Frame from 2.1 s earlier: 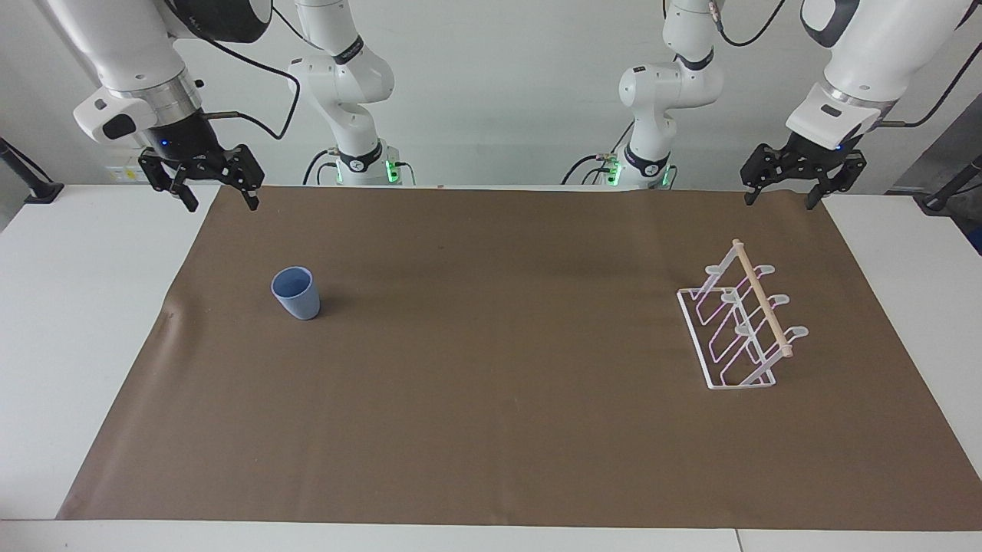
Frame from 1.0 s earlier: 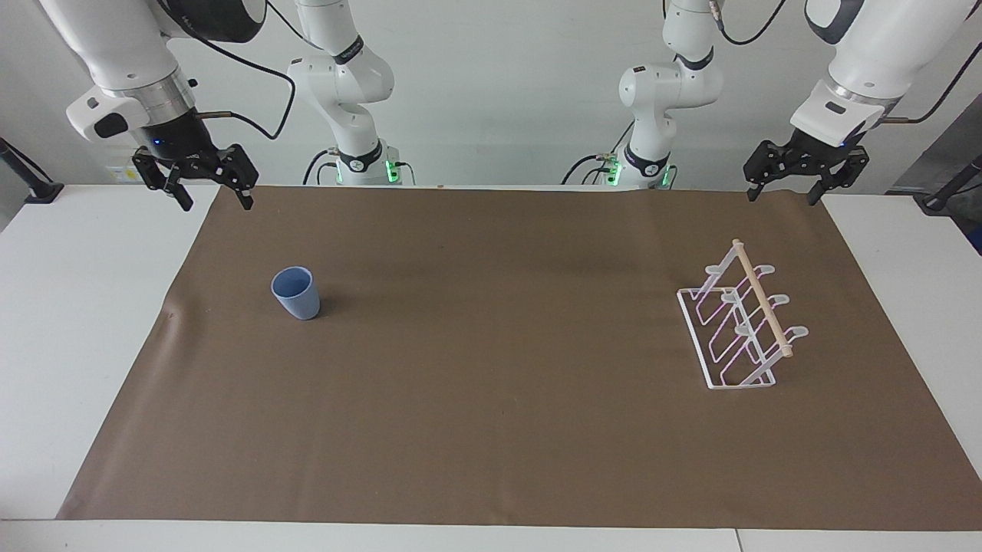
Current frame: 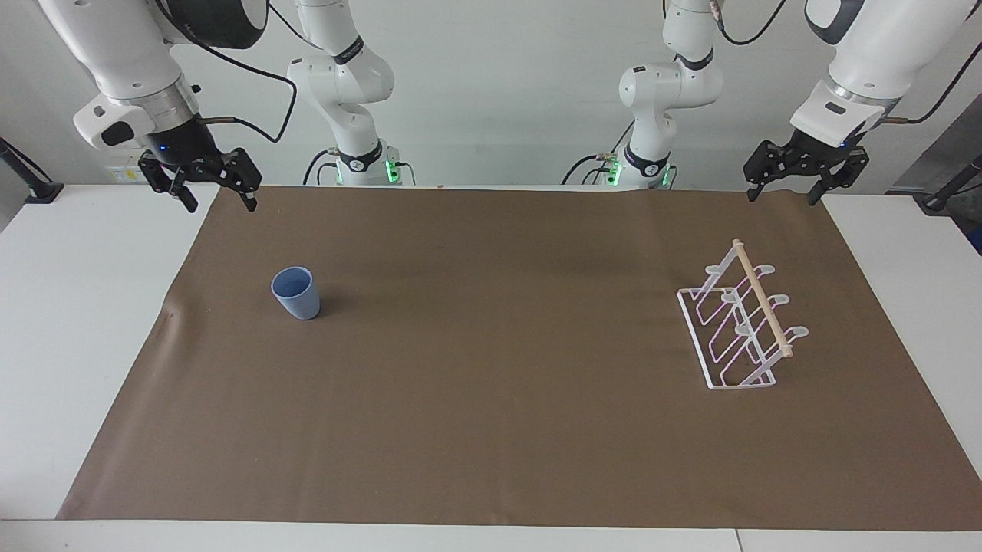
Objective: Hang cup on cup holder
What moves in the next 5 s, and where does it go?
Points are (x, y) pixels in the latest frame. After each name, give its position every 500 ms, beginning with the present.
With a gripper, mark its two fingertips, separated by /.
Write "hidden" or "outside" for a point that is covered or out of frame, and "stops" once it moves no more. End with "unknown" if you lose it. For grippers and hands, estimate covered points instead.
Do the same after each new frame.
robot's right gripper: (198, 215)/(253, 214) (220, 240)/(271, 239) (252, 254)/(301, 251) (268, 263)/(315, 260) (280, 268)/(325, 264) (287, 275)/(330, 271) (294, 277)/(337, 273) (297, 280)/(339, 276) (305, 282)/(334, 279) (317, 282)/(324, 282) (317, 282)/(320, 282)

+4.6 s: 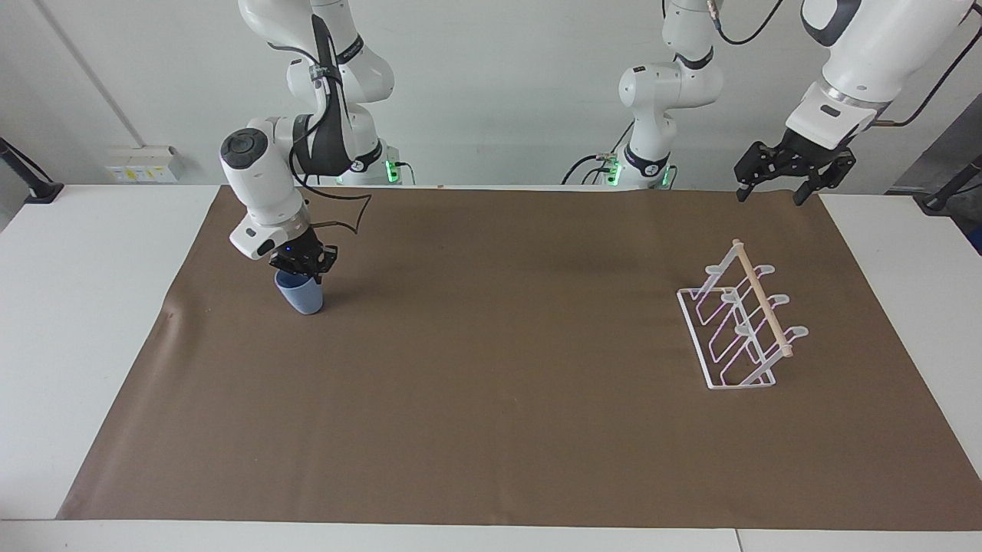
blue cup: (299, 288) (301, 288) (324, 283) (361, 273) (436, 244) (505, 212) (573, 192) (597, 179) stops
robot's left gripper: (744, 198)/(797, 201) (744, 198)/(797, 201) (743, 199)/(796, 201) (737, 201)/(777, 200) (718, 203)/(737, 198) (706, 206)/(695, 191) (685, 216)/(667, 192) (656, 207)/(643, 185) (647, 200)/(636, 178) (622, 195)/(613, 175) (622, 197)/(612, 179)
robot's right gripper: (317, 282)/(321, 282) (317, 282)/(320, 282) (332, 278)/(335, 278) (369, 260)/(372, 260) (442, 226)/(444, 224) (507, 194)/(509, 192) (574, 170)/(576, 167) (600, 155)/(602, 152) stops

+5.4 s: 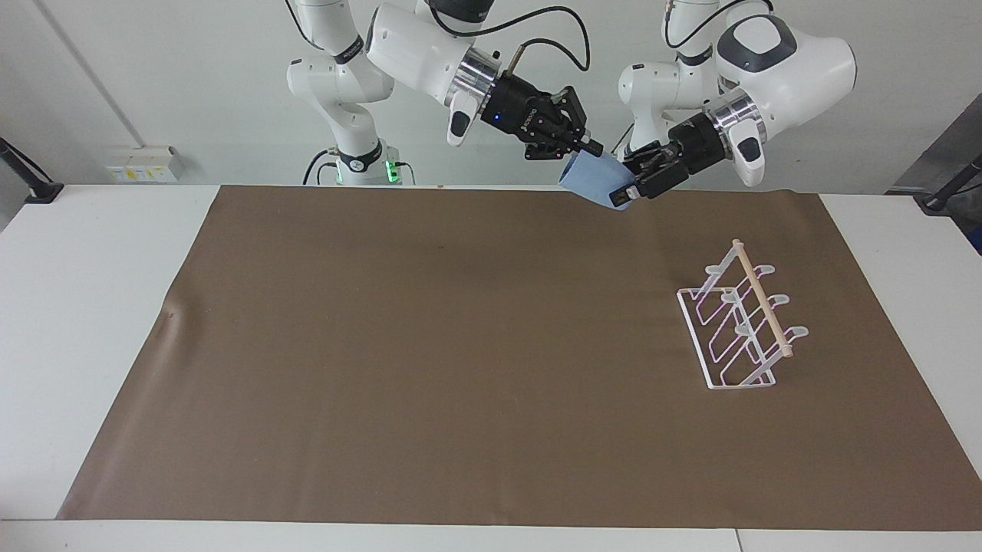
blue cup: (598, 179) (598, 180) (598, 182) (610, 187) (640, 199) (680, 215) (723, 238) (752, 272) (758, 302) (758, 318) (751, 321)
robot's left gripper: (614, 201)/(606, 184) (612, 203)/(605, 191) (612, 203)/(606, 191) (617, 208)/(614, 197) (657, 224)/(656, 216) (694, 229)/(706, 222) (734, 252)/(754, 242) (758, 293)/(787, 279) (765, 319)/(795, 306) (762, 333)/(793, 320) (752, 338)/(783, 326)
robot's right gripper: (600, 155)/(602, 152) (598, 156)/(600, 154) (598, 156)/(601, 154) (587, 165)/(608, 142) (580, 168)/(607, 137) (564, 180)/(593, 148) (523, 206)/(555, 176) (437, 249)/(472, 225) (371, 274)/(421, 258) (307, 274)/(358, 264) (276, 255)/(328, 248)

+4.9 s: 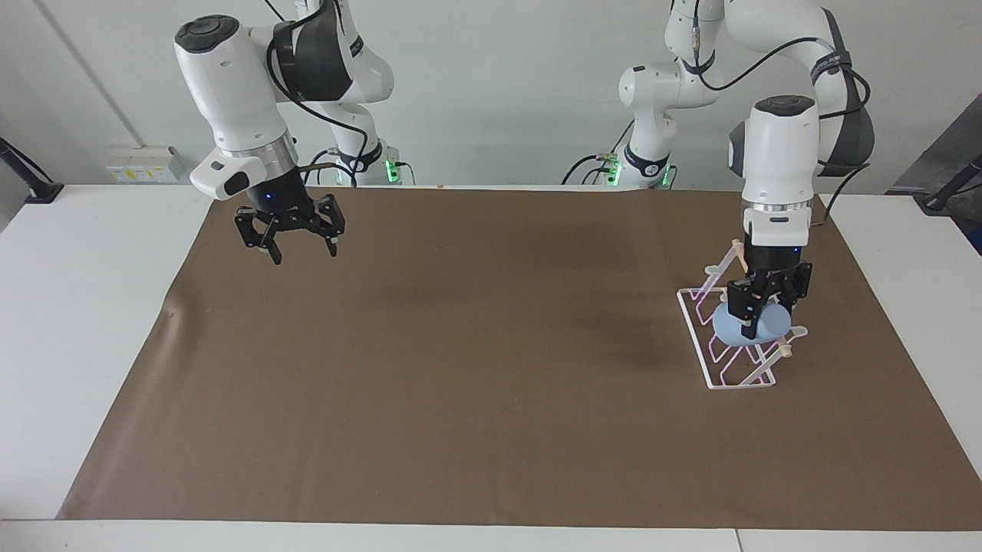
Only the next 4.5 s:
blue cup: (750, 320) (753, 323) (748, 330) (734, 339) stops
robot's left gripper: (753, 337)/(784, 325) (754, 339)/(785, 327) (755, 339)/(788, 327) (747, 337)/(789, 321) (757, 331)/(799, 313) (766, 290)/(817, 279) (745, 244)/(798, 241) (745, 210)/(798, 209) stops
robot's right gripper: (281, 261)/(333, 254) (261, 232)/(314, 226) (247, 205)/(302, 201) (232, 206)/(289, 203) (232, 206)/(289, 203) (233, 207)/(290, 204) (229, 221)/(286, 219) stops

